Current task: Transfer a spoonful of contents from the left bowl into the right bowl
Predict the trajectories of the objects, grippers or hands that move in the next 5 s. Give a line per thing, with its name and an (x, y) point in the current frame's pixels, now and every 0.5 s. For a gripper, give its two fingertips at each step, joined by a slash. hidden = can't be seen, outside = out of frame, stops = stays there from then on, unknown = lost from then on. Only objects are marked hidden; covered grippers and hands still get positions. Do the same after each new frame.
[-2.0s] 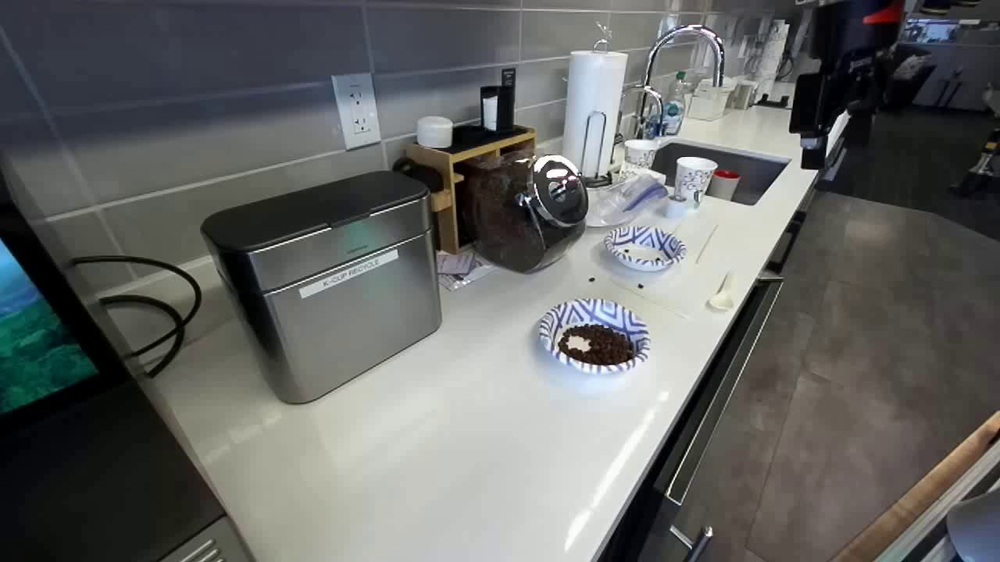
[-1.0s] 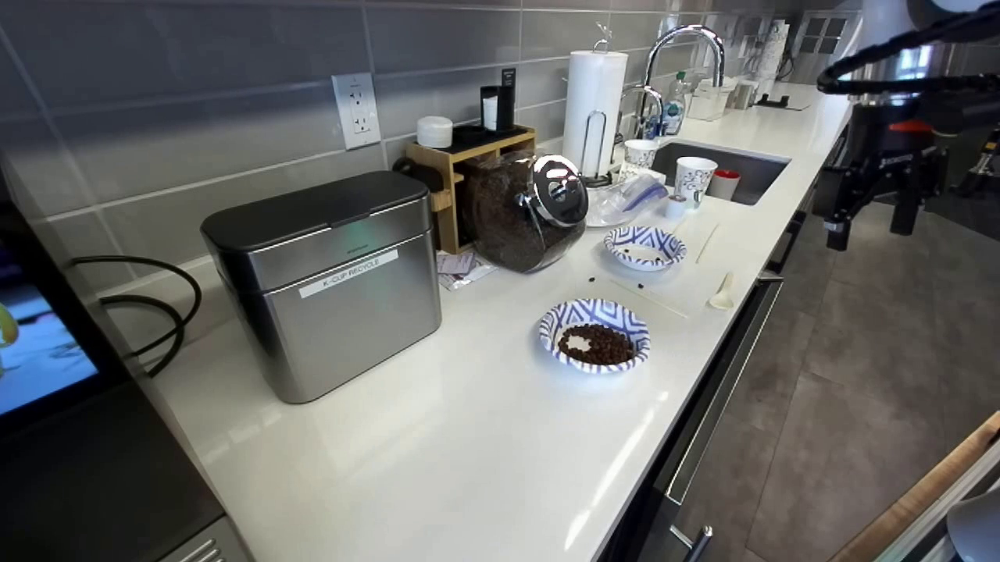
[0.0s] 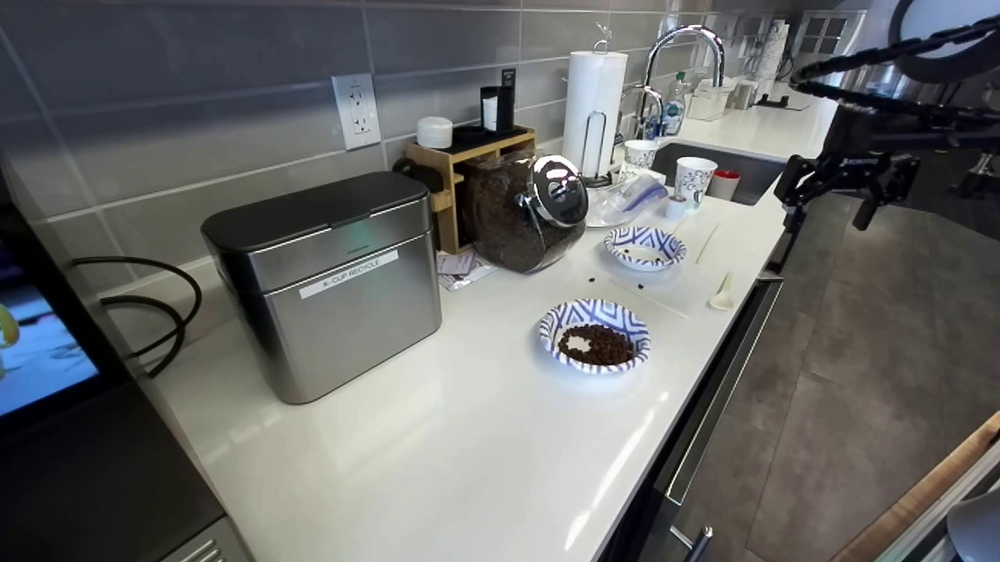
white plastic spoon: (722, 293) (722, 293) (722, 293) (722, 293) (722, 293) (722, 293) (723, 292) (732, 279) (723, 250) (697, 236) (667, 235)
gripper: (855, 226)/(791, 228) (808, 252)/(750, 251) (782, 276)/(728, 273) (766, 288)/(713, 283) (750, 285)/(699, 279) (731, 289)/(702, 286) (719, 290)/(711, 289) (729, 284)/(721, 283) (729, 256)/(720, 255) (684, 236)/(675, 234) (652, 241)/(643, 239)

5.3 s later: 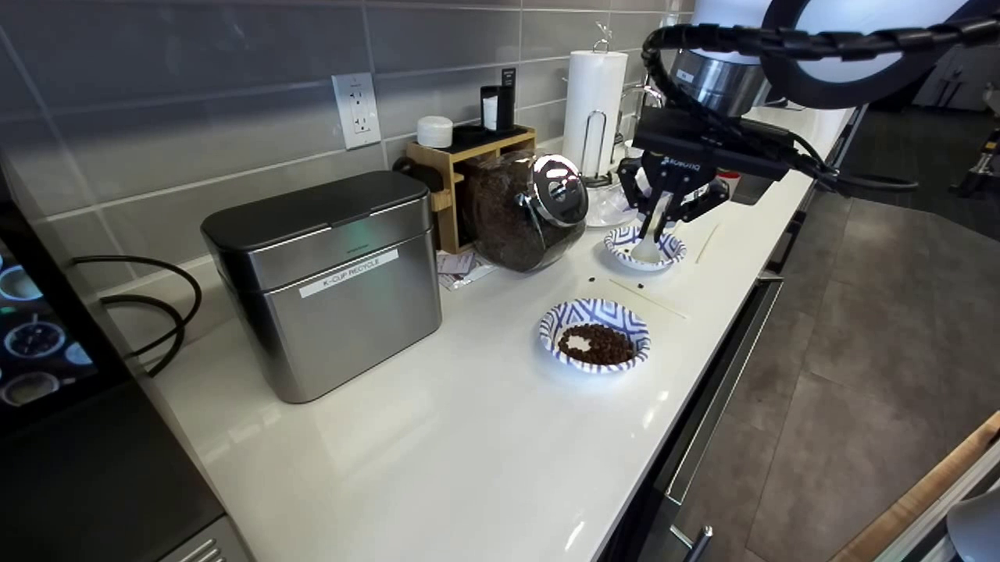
white plastic spoon: (652, 234) (654, 242) (655, 263) (646, 285) (633, 306) hidden hidden hidden hidden hidden hidden
gripper: (652, 238)/(643, 235) (657, 237)/(647, 235) (658, 256)/(648, 254) (653, 264)/(643, 263) (639, 273)/(630, 271) (621, 279)/(612, 278) (602, 293)/(593, 292) (600, 295)/(592, 294) (593, 303)/(584, 302) (583, 308)/(574, 307) (579, 310)/(571, 309)

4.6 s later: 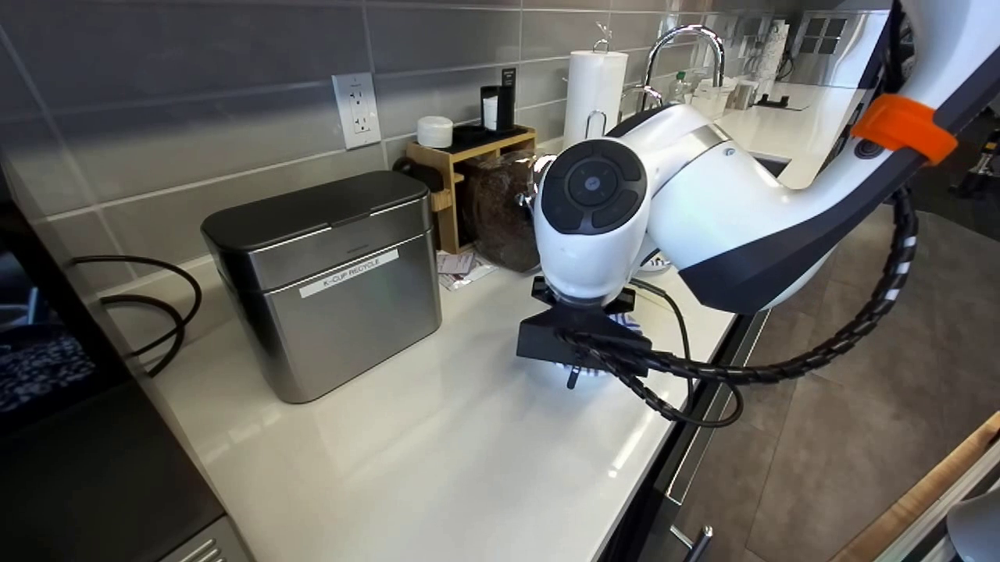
white plastic spoon: hidden hidden hidden (572, 361) (575, 359) (582, 353) (594, 346) (606, 336) (617, 323) (645, 288) (673, 258)
gripper: (582, 308)/(573, 307) (579, 310)/(571, 309) (577, 313)/(568, 312) (573, 328)/(564, 328) (575, 337)/(566, 336) (579, 338)/(570, 337) (599, 333)/(590, 332) (612, 328)/(603, 327) (622, 320)/(613, 319) (649, 291)/(640, 289) (678, 260)/(669, 258)

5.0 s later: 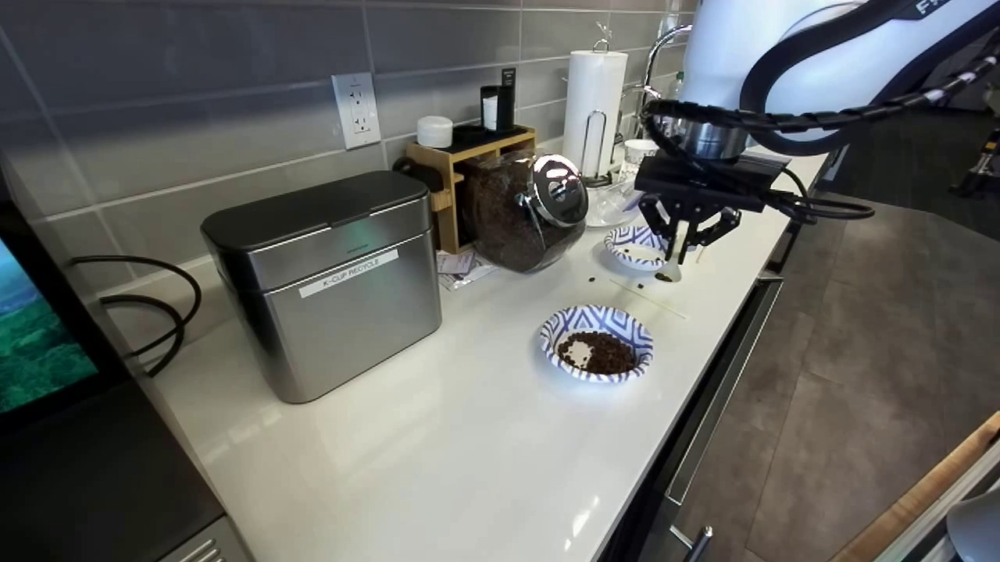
white plastic spoon: (673, 258) (678, 256) (685, 237) (692, 218) (692, 199) (680, 191) (682, 192) hidden hidden hidden hidden
gripper: (678, 260)/(669, 258) (682, 259)/(674, 257) (704, 238)/(696, 236) (713, 214)/(706, 212) (708, 196)/(702, 193) (696, 181)/(689, 179) (697, 177)/(691, 174) (704, 167)/(697, 164) (713, 150)/(706, 147) (732, 122)/(724, 119) (735, 140)/(728, 136)

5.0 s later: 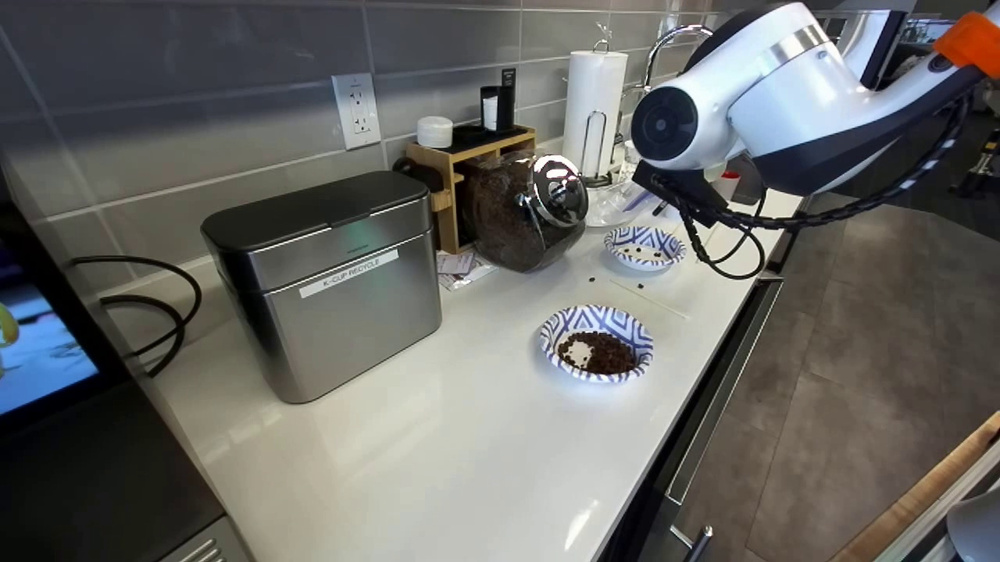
white plastic spoon: hidden hidden (726, 197) (733, 219) (741, 230) (729, 245) (719, 260) (712, 274) (710, 284) (711, 291) (712, 293)
gripper: (735, 140)/(728, 136) (734, 168)/(728, 164) (740, 187)/(734, 184) (743, 221)/(736, 218) (754, 231)/(746, 229) (740, 248)/(731, 246) (728, 262)/(720, 260) (719, 273)/(712, 271) (719, 281)/(711, 279) (720, 288)/(712, 286) (733, 291)/(702, 281)

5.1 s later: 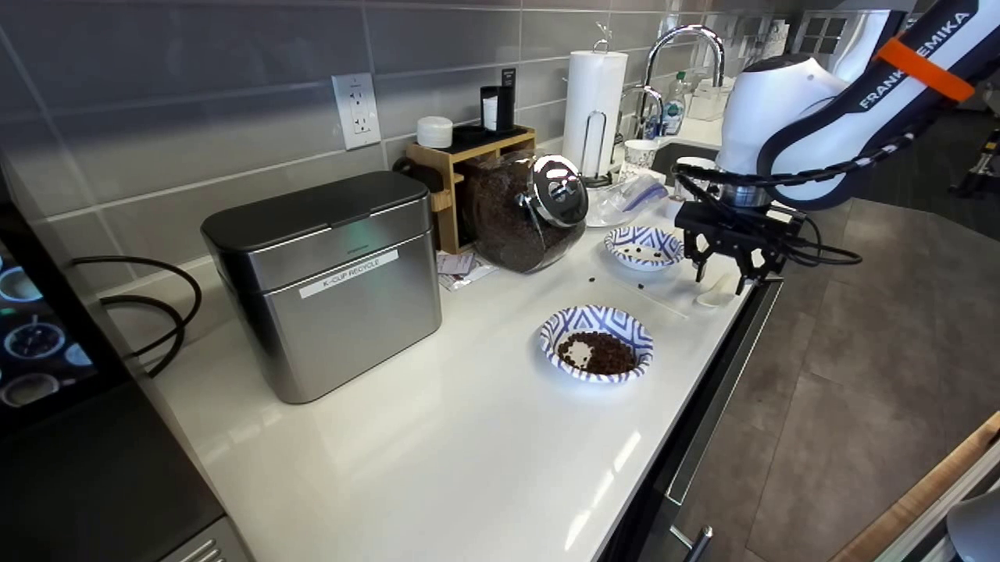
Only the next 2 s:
gripper: (735, 290)/(700, 280) (746, 285)/(694, 269) (761, 281)/(706, 269) (773, 264)/(713, 259) (763, 244)/(709, 247)

